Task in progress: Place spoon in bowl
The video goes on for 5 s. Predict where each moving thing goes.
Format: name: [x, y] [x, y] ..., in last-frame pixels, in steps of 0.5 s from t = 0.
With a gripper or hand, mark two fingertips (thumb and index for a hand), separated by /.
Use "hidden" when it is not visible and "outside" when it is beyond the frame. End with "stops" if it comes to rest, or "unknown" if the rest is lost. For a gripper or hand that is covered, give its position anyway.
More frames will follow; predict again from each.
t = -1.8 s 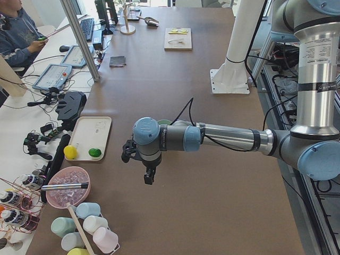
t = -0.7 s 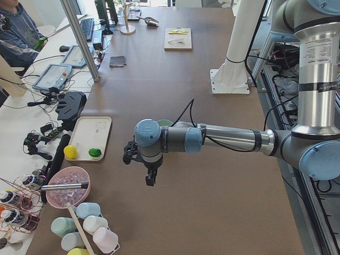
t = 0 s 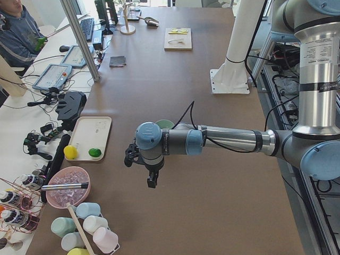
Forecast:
light green bowl: [164, 130] [164, 130] [164, 130] [164, 130] [164, 130] [164, 130] [164, 130] [164, 129] [165, 129] [165, 103] [168, 83]
hand on the left: outside outside outside outside [37, 54]/[37, 57] [33, 54]/[36, 57] [27, 51]/[30, 55] [28, 52]/[31, 55] [33, 56]/[35, 58] stops
hand on the right: outside outside outside outside [35, 43]/[37, 45] [31, 42]/[35, 45] [28, 38]/[33, 43] [29, 39]/[34, 43] [33, 41]/[36, 44] stops
robot's left gripper: [155, 184]/[159, 164] [155, 184]/[159, 165] [154, 183]/[158, 164] [149, 176]/[156, 158] [148, 155]/[154, 140] [156, 142]/[161, 129] [158, 142]/[163, 130] [161, 144]/[165, 133] [163, 138]/[163, 137] [160, 112]/[161, 112] [170, 85]/[170, 84]
robot's right gripper: [175, 7]/[175, 3] [174, 7]/[175, 3] [173, 6]/[173, 2] [172, 7]/[172, 3] [171, 10]/[171, 7] [171, 12]/[170, 10] [171, 13]/[170, 10] [171, 13]/[170, 11] [171, 15]/[170, 12] [170, 17]/[170, 15] [172, 28]/[172, 25]

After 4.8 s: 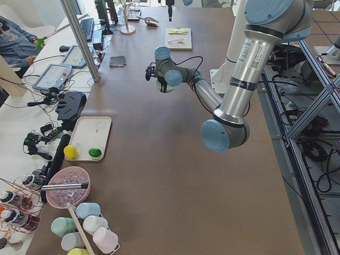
light green bowl: [166, 84] [170, 81] [174, 78] [178, 76] stops
white spoon: [176, 40] [176, 40] [176, 40] [176, 40] [176, 40] [176, 40] [176, 43] [177, 54] [177, 64] [176, 72] [175, 75]
hand on the left: [33, 56]/[35, 59] [32, 56]/[34, 59] [30, 55]/[33, 59] [28, 54]/[31, 58] [26, 53]/[29, 56] [22, 52]/[24, 56] [15, 48]/[17, 53] [16, 31]/[20, 36] [16, 25]/[20, 29] [15, 26]/[19, 28] [21, 36]/[24, 38]
hand on the right: [35, 42]/[37, 45] outside outside outside outside outside outside [13, 23]/[18, 23] [13, 22]/[17, 23] [12, 21]/[16, 22] outside
robot's left gripper: [165, 93]/[165, 92] [174, 81]/[174, 81] [176, 82]/[176, 82] [178, 83]/[178, 83] [178, 86]/[179, 81] [179, 87]/[180, 79] [178, 90]/[179, 81] [165, 107]/[170, 98] [154, 121]/[160, 111] [152, 126]/[158, 115] [144, 137]/[153, 127]
robot's right gripper: [171, 22]/[171, 20] [174, 35]/[174, 31] [177, 42]/[175, 37] [176, 45]/[175, 40] [176, 44]/[175, 42] [176, 43]/[176, 42] [173, 43]/[173, 42] [173, 57]/[173, 56] [176, 69]/[177, 69] [174, 72]/[175, 71] [167, 57]/[169, 53]

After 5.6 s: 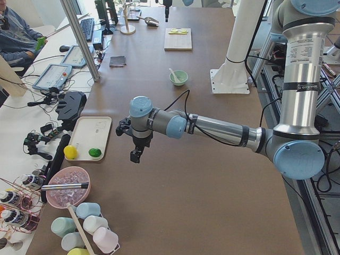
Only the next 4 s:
robot's left gripper: [137, 161]/[147, 147] [146, 174]/[155, 158] [152, 178]/[160, 161] [154, 182]/[161, 165] [154, 183]/[160, 166] [154, 183]/[160, 164] [152, 180]/[158, 162] [157, 183]/[163, 164] [166, 191]/[172, 173]
robot's right gripper: [167, 23]/[167, 18] [168, 9]/[168, 5] [169, 5]/[169, 1] [170, 5]/[169, 1] [172, 8]/[171, 4] [173, 8]/[172, 4] stops

